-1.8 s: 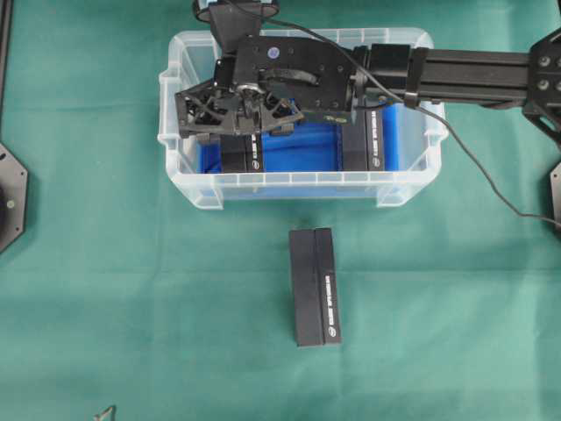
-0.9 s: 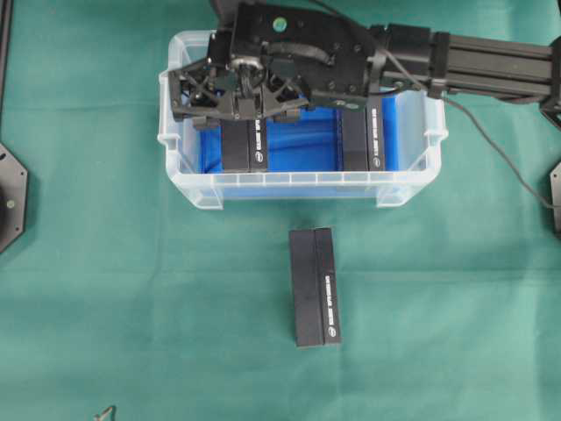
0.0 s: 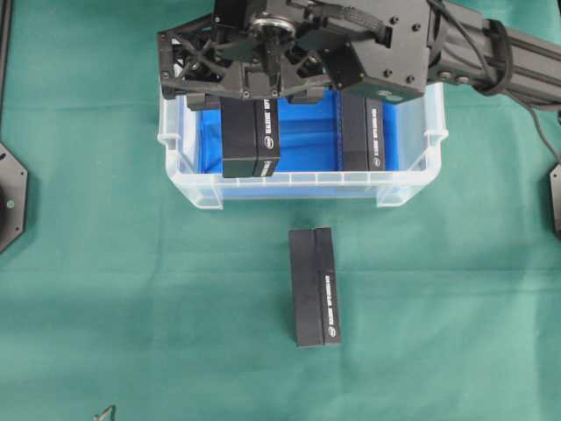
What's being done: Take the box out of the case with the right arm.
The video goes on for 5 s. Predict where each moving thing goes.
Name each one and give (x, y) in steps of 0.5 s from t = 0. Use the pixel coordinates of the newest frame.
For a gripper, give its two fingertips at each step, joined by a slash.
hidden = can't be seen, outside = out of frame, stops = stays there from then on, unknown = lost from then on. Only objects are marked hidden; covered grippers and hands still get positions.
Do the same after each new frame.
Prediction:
black RealSense box: (250, 103) (250, 103) (250, 101) (250, 100) (250, 100) (250, 100) (248, 138) (246, 201) (244, 265) (241, 265) (238, 272)
robot's right gripper: (216, 85)/(274, 89) (216, 84)/(275, 88) (216, 80)/(274, 84) (215, 79)/(274, 83) (215, 78)/(273, 82) (215, 79)/(273, 83) (212, 86)/(271, 89) (206, 148)/(267, 152) (205, 255)/(268, 255) (203, 257)/(264, 257) (200, 267)/(258, 267)

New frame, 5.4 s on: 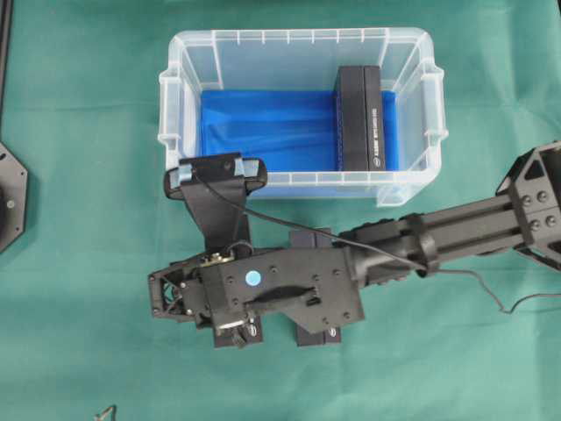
robot's right gripper: (206, 278)/(256, 277) (216, 282)/(261, 283) (217, 283)/(261, 284) (210, 279)/(269, 281) (207, 254)/(275, 257) (225, 253)/(295, 252) (324, 255)/(397, 258) (459, 263)/(532, 266) (481, 256)/(553, 255) (474, 155)/(545, 154) (475, 93)/(543, 91)

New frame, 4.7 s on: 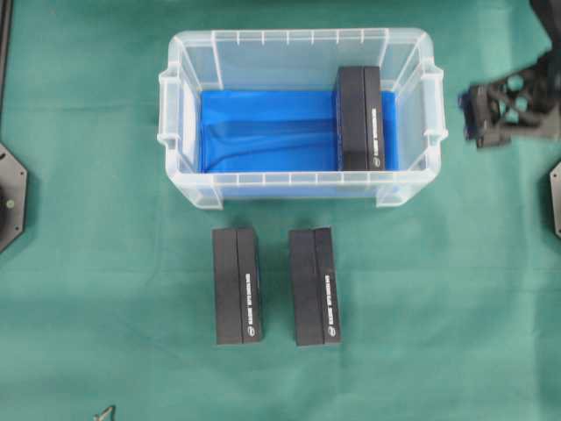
robot's right gripper: (475, 122)/(544, 120) (475, 92)/(543, 91) (462, 96)/(529, 95) (354, 91)/(420, 88) (335, 92)/(402, 88) (336, 92)/(402, 88) (336, 93)/(403, 89) (336, 92)/(403, 88) (339, 94)/(405, 90) (339, 106)/(402, 102) (335, 120)/(394, 116)

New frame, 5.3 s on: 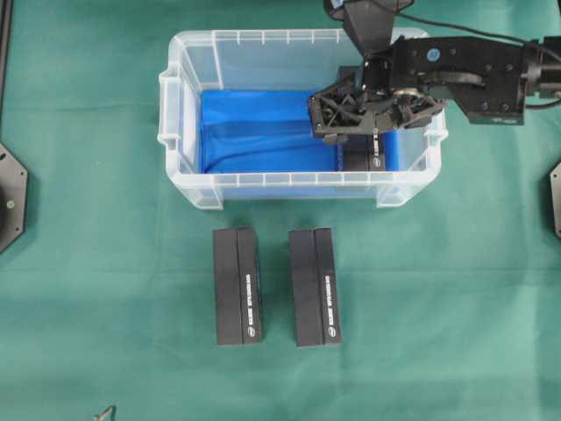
black RealSense box: (359, 122) (360, 122) (362, 120) (363, 118) (373, 110) (383, 100) (389, 95) (394, 89) (395, 89) (395, 104) (404, 165)
robot's right gripper: (331, 124)/(388, 120) (331, 124)/(385, 123) (335, 125)/(376, 125) (341, 123)/(384, 123) (349, 101)/(397, 101) (360, 73)/(414, 73) (371, 60)/(427, 61) (371, 60)/(427, 61) (371, 61)/(428, 61) (370, 70)/(426, 69) (371, 131)/(429, 129)

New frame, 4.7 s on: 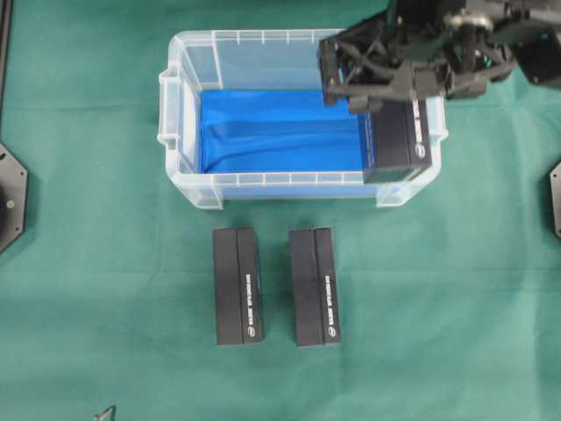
black RealSense box: (394, 114) (411, 200) (421, 270) (409, 278) (397, 286) (389, 289) (385, 290) stops
robot's right gripper: (368, 87)/(425, 86) (376, 172)/(435, 170) (401, 266)/(462, 264) (388, 270)/(446, 269) (376, 281)/(425, 280) (372, 284)/(416, 283) (367, 285)/(410, 284) (361, 283)/(422, 284) (367, 274)/(433, 275) (377, 257)/(450, 257) (435, 251)/(508, 253)

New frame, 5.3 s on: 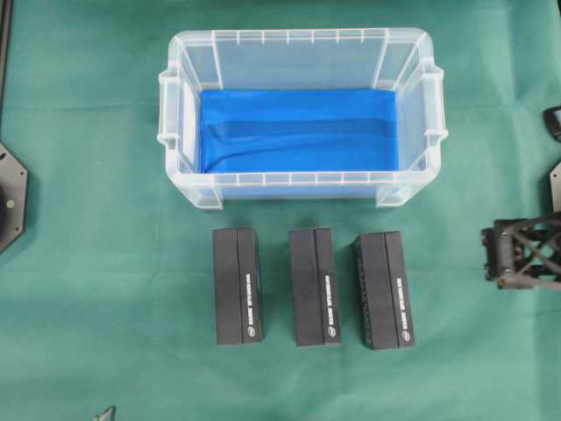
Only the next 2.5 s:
robot's right gripper: (497, 246)/outside (499, 228)/outside (499, 136)/outside (498, 98)/outside stops

